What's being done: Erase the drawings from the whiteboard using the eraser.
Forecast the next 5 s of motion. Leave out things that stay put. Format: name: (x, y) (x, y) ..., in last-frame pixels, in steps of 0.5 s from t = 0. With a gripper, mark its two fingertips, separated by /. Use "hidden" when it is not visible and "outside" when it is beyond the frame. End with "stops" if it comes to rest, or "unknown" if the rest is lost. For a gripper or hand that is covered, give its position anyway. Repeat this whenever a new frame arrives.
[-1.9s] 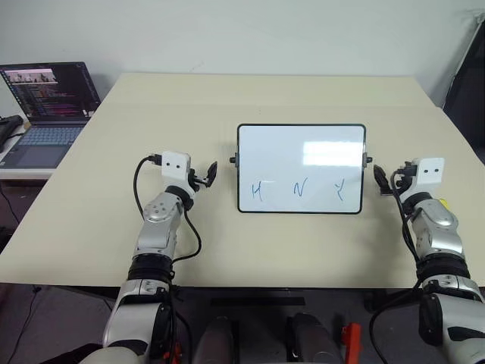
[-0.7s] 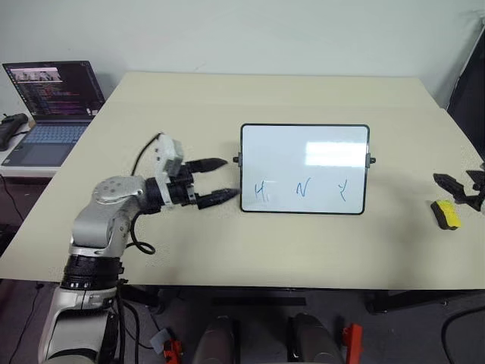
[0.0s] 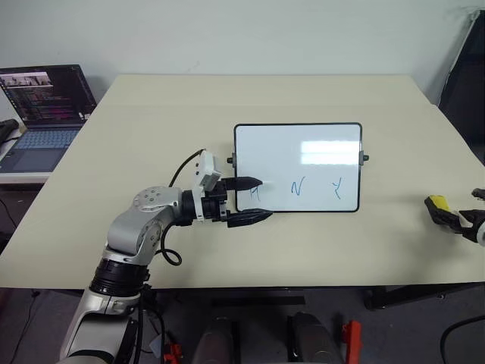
yellow and black eraser: (440, 209) (443, 209) (376, 149) (288, 170) (267, 171) (270, 166) (274, 162) (333, 157) (381, 171) (397, 176) (386, 166)
left gripper: (263, 183)/(274, 212) (264, 184)/(274, 215) (225, 186)/(237, 213) (215, 184)/(229, 212) (213, 186)/(229, 214) (212, 182)/(227, 210) (211, 178)/(226, 206) (210, 172)/(224, 201) (211, 168)/(223, 199) stops
right gripper: (430, 209)/(471, 193) (437, 209)/(452, 205) (370, 157)/(385, 146) (282, 177)/(293, 164) (263, 177)/(273, 164) (266, 174)/(275, 160) (268, 170)/(278, 156) (327, 166)/(338, 150) (374, 179)/(386, 164) (390, 185)/(401, 170) (380, 175)/(390, 161)

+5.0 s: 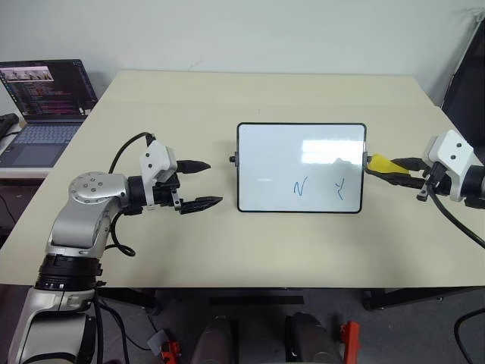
yellow and black eraser: (386, 166) (384, 165) (325, 171) (305, 178) (299, 194) (311, 164) (328, 164) (388, 162) (394, 169) (390, 194) (395, 203)
right gripper: (380, 175)/(390, 161) (377, 174)/(387, 158) (318, 177)/(329, 165) (301, 184)/(310, 171) (299, 201)/(305, 187) (309, 171)/(318, 158) (322, 173)/(333, 160) (381, 170)/(395, 156) (389, 178)/(401, 165) (384, 202)/(395, 189) (388, 212)/(400, 199)

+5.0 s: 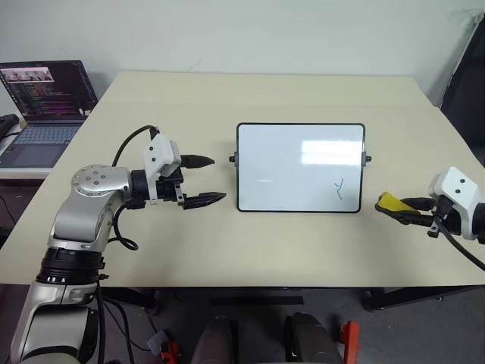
yellow and black eraser: (396, 204) (396, 204) (396, 204) (392, 193) (374, 165) (346, 175) (332, 210) (411, 159) (425, 192) (433, 202) (437, 204)
left gripper: (215, 162)/(227, 194) (216, 161)/(227, 194) (217, 160)/(228, 193) (219, 159)/(230, 192) (222, 160)/(232, 193) (224, 163)/(233, 196) (226, 163)/(235, 197) (247, 170)/(254, 205) (266, 182)/(273, 219) (268, 186)/(274, 223) (240, 173)/(255, 200)
right gripper: (389, 213)/(400, 200) (389, 213)/(400, 200) (389, 212)/(400, 199) (385, 201)/(397, 188) (368, 173)/(381, 160) (342, 181)/(353, 169) (327, 216)/(337, 204) (408, 164)/(421, 156) (420, 196)/(436, 191) (421, 204)/(442, 194) (402, 191)/(429, 179)

